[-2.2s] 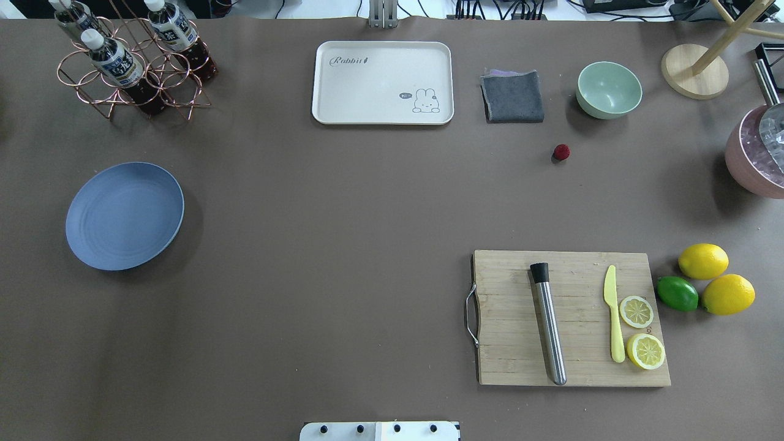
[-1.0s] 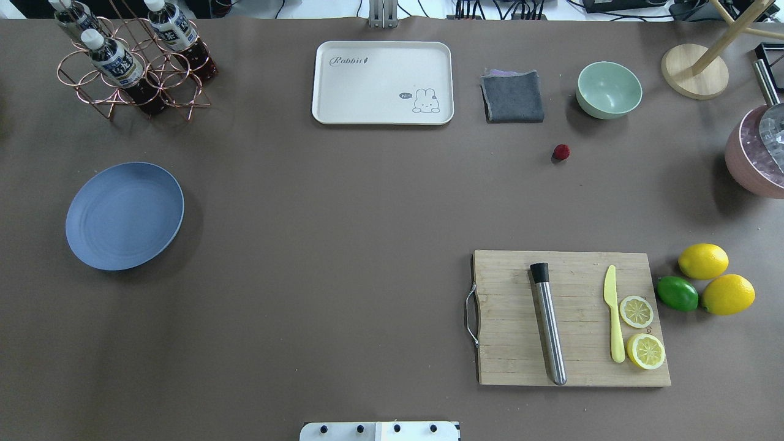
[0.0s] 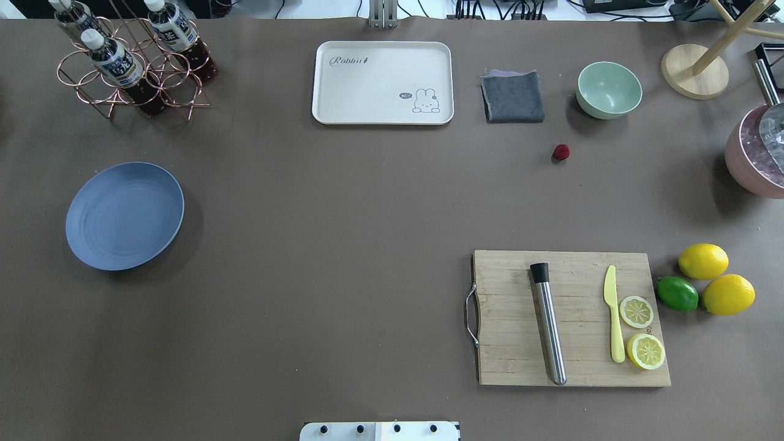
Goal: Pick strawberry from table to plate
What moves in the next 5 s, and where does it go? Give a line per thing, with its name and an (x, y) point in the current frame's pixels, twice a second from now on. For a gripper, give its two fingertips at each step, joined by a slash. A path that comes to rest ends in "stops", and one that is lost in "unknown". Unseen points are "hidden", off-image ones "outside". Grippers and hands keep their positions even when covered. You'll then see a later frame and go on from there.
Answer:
blue round plate: (125, 216) (125, 216) (125, 216) (125, 216) (125, 216) (125, 216) (126, 216) (147, 214) (193, 208) (240, 201) (298, 204)
robot's left gripper: outside outside outside outside (25, 178)/(60, 182) (53, 191)/(85, 197) (61, 198)/(85, 203) (91, 208)/(93, 209) (110, 201)/(112, 201) (172, 200)/(174, 200) (270, 202)/(271, 202)
robot's right gripper: outside outside outside (744, 178)/outside (710, 182)/(757, 176) stops

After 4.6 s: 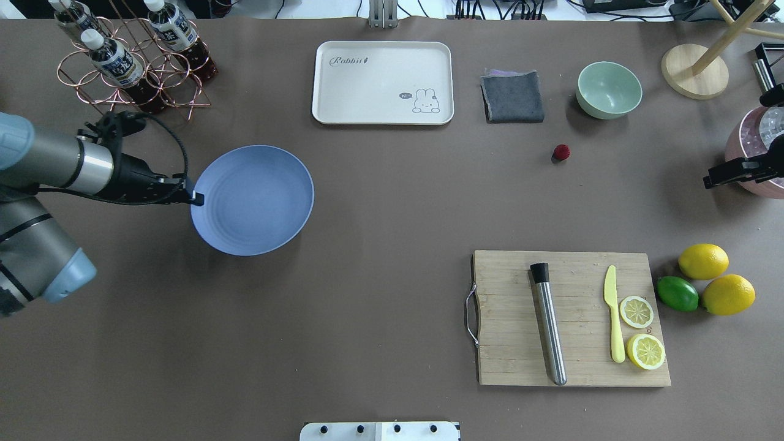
blue round plate: (252, 200) (315, 205) (373, 211) (380, 213) stops
robot's left gripper: (198, 199)/(200, 199) (289, 206)/(290, 205) (319, 214)/(321, 214) (321, 213)/(329, 211) (261, 189)/(301, 179) (179, 175)/(221, 171) (157, 173)/(200, 170) (151, 176)/(193, 173) (149, 173)/(192, 170) stops
robot's right gripper: (708, 183)/(755, 177) (708, 183)/(754, 177) (708, 183)/(754, 177) (707, 182)/(754, 177) (682, 174)/(727, 168) (605, 157)/(648, 150) (553, 145)/(595, 139) (544, 144)/(579, 139) (547, 147)/(579, 143) (544, 153)/(573, 150) (549, 153)/(562, 152)

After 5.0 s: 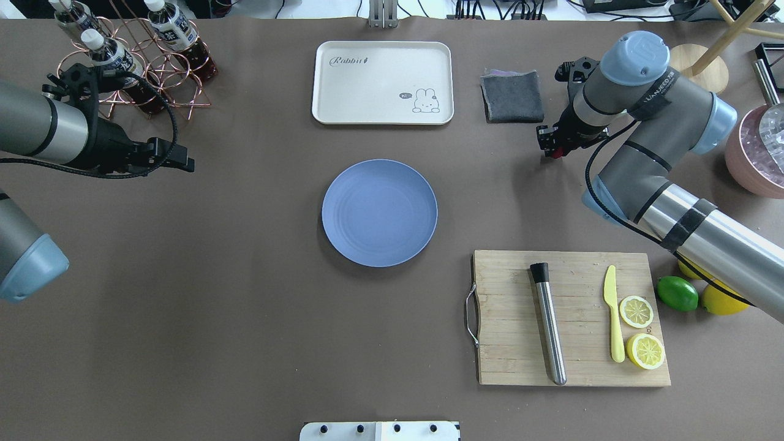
red strawberry: (556, 151) (527, 152) (488, 163) hidden hidden hidden hidden hidden (383, 216) stops
robot's left gripper: (147, 169)/(190, 166) (89, 145)/(133, 143) outside outside outside outside outside outside outside outside outside
robot's right gripper: (547, 152)/(561, 151) (516, 152)/(531, 154) (451, 170)/(465, 173) (392, 206)/(408, 209) (377, 225)/(392, 228) (376, 219)/(391, 222) (379, 215)/(395, 219) (371, 212)/(401, 217) (383, 166)/(429, 171) (519, 115)/(568, 110) (711, 101)/(762, 84)

